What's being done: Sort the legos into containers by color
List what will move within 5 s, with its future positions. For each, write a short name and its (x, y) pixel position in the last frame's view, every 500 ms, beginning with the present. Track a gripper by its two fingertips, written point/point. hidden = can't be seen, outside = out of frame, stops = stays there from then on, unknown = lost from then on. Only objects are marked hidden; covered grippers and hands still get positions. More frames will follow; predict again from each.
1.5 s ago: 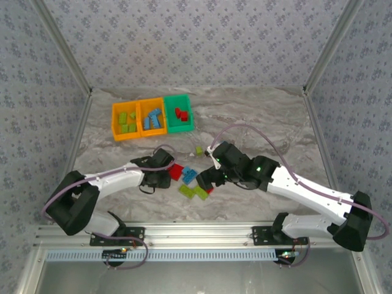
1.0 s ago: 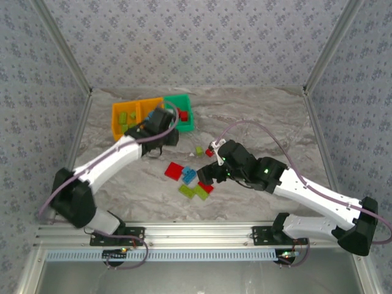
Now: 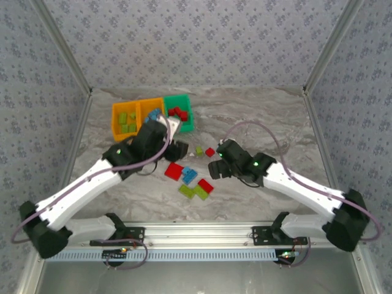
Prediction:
small red brick: (210, 152) hidden hidden hidden hidden hidden hidden (173, 116) (173, 116) hidden hidden
long red brick: (173, 174) (173, 174) (173, 174) (173, 174) (173, 174) (173, 174) (173, 174) (173, 174) (174, 172) (174, 157) (174, 142)
robot's left gripper: (173, 140)/(185, 144) (149, 169)/(168, 184) (152, 171)/(170, 188) (152, 171)/(169, 187) (150, 171)/(168, 187) (136, 161)/(158, 171) (132, 159)/(155, 168) (147, 164)/(169, 166) (158, 177)/(178, 183) (159, 175)/(175, 180) (163, 172)/(175, 176)
robot's right gripper: (214, 168)/(235, 162) (208, 156)/(221, 148) (203, 152)/(212, 145) (206, 156)/(213, 152) (201, 146)/(206, 143) (173, 115)/(178, 113) (174, 116)/(183, 111) (192, 161)/(208, 148) (201, 177)/(219, 164) (197, 181)/(216, 167) (197, 181)/(215, 168)

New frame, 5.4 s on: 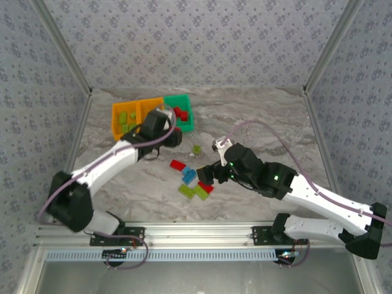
long red brick: (174, 130) (179, 116) (180, 118) (181, 120) stops
small green brick: (197, 149) (197, 149) hidden hidden hidden hidden hidden hidden (129, 120) stops
robot's left gripper: (165, 134)/(178, 136) (166, 107)/(182, 106) (170, 131)/(188, 136) (188, 146)/(204, 150) (190, 147)/(200, 150) (186, 144)/(193, 145) (122, 111)/(128, 109) (121, 118)/(131, 113) (169, 136)/(181, 141) (162, 167)/(177, 187) (151, 163)/(168, 182)
robot's right gripper: (199, 169)/(220, 158) (208, 167)/(230, 159) (218, 157)/(241, 156) (229, 157)/(251, 160) (236, 163)/(258, 167) (226, 163)/(246, 166) (217, 154)/(239, 155) (221, 157)/(243, 158) (218, 151)/(239, 154) (219, 148)/(232, 150) (217, 142)/(222, 143)

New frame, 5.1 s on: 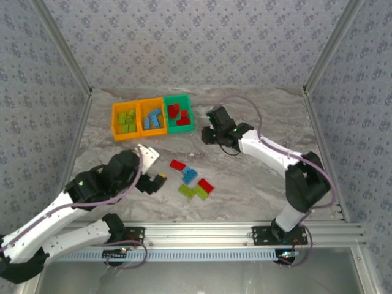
long red brick: (178, 165) (178, 165) (178, 165) (178, 165) (178, 165) (177, 166) (176, 164) (176, 145) (176, 126) (176, 115) (176, 115)
long blue brick: hidden (160, 111) (153, 121) stops
robot's left gripper: (142, 158)/(163, 174) (109, 149)/(136, 154) (107, 149)/(134, 153) (112, 150)/(138, 153) (147, 159)/(166, 149) (169, 170)/(186, 157) (170, 171)/(178, 166) (174, 138)/(179, 135) (169, 105)/(178, 102) (170, 120)/(183, 120) (177, 161)/(190, 166)
robot's right gripper: (205, 136)/(210, 136) (159, 112)/(164, 111) (152, 108)/(162, 104) (155, 111)/(166, 104) (204, 155)/(223, 144) (211, 164)/(233, 156) (211, 166)/(233, 158) (205, 172)/(224, 162) (211, 170)/(231, 162) (213, 172)/(234, 164) (208, 173)/(229, 165)

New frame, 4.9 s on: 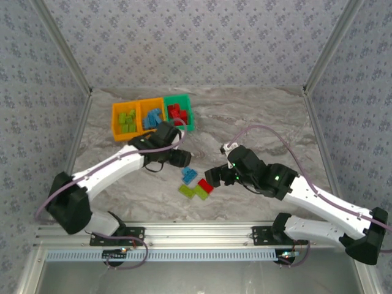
small blue brick: (186, 171) hidden hidden hidden hidden (176, 173) hidden hidden hidden hidden (157, 118)
robot's left gripper: (174, 155)/(187, 159) (180, 168)/(189, 172) (179, 165)/(187, 168) (176, 162)/(185, 165) (176, 163)/(185, 165) (173, 166)/(183, 169) (169, 173)/(175, 175) (155, 126)/(161, 126) (147, 108)/(161, 107) (170, 161)/(185, 160) (169, 198)/(188, 191)
robot's right gripper: (208, 173)/(229, 165) (209, 172)/(230, 164) (209, 173)/(230, 165) (207, 174)/(229, 166) (207, 174)/(228, 166) (205, 175)/(227, 166) (200, 176)/(222, 167) (199, 176)/(220, 166) (204, 175)/(226, 166) (215, 172)/(238, 168) (216, 174)/(238, 170)

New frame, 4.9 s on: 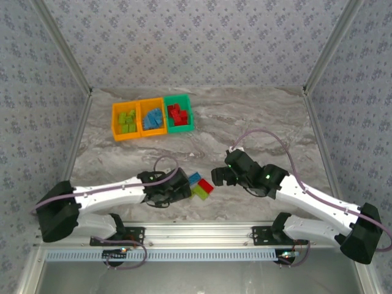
long blue brick: (193, 179) hidden hidden (193, 179) (193, 179) (193, 179) (193, 179) hidden (175, 144) (161, 127) (151, 116)
long green brick: (187, 192) hidden hidden hidden hidden (127, 124) hidden (125, 129) stops
robot's left gripper: (166, 199)/(185, 192) (175, 198)/(193, 192) (174, 196)/(182, 193) (153, 157)/(159, 154) (123, 117)/(130, 112) (126, 118)/(137, 112) (139, 157)/(159, 168) (138, 163)/(157, 178) (138, 163)/(156, 179) (126, 157)/(148, 168) (126, 156)/(147, 167)
robot's right gripper: (216, 174)/(238, 170) (216, 173)/(239, 170) (211, 178)/(232, 173) (204, 180)/(223, 173) (209, 177)/(229, 171) (209, 176)/(229, 170) (190, 182)/(210, 174) (184, 186)/(199, 177) (176, 162)/(186, 157) (153, 123)/(163, 118) (148, 117)/(163, 108)

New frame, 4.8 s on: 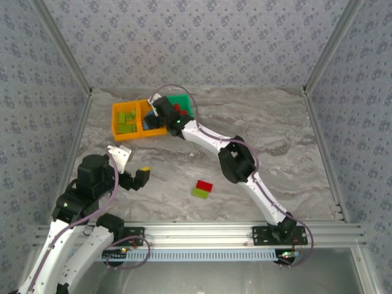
long red brick: (205, 186) (205, 186) (205, 186) (205, 185) (208, 178) (199, 153) (182, 114) stops
robot's left gripper: (126, 156)/(148, 167) (129, 157)/(150, 169) (160, 167)/(171, 182) (163, 170)/(174, 185) (162, 169)/(173, 184) (163, 172)/(174, 187) (137, 157)/(157, 167) (127, 154)/(150, 161) (140, 156)/(161, 164) (186, 171)/(206, 179) (192, 187)/(208, 191)
robot's right gripper: (149, 117)/(163, 109) (166, 127)/(182, 117) (200, 179)/(218, 169) (203, 191)/(217, 183) (204, 183)/(215, 179) (209, 177)/(215, 175) (184, 119)/(189, 117) (176, 100)/(186, 95) (192, 117)/(209, 109) (227, 165)/(248, 158) (233, 173)/(256, 168)

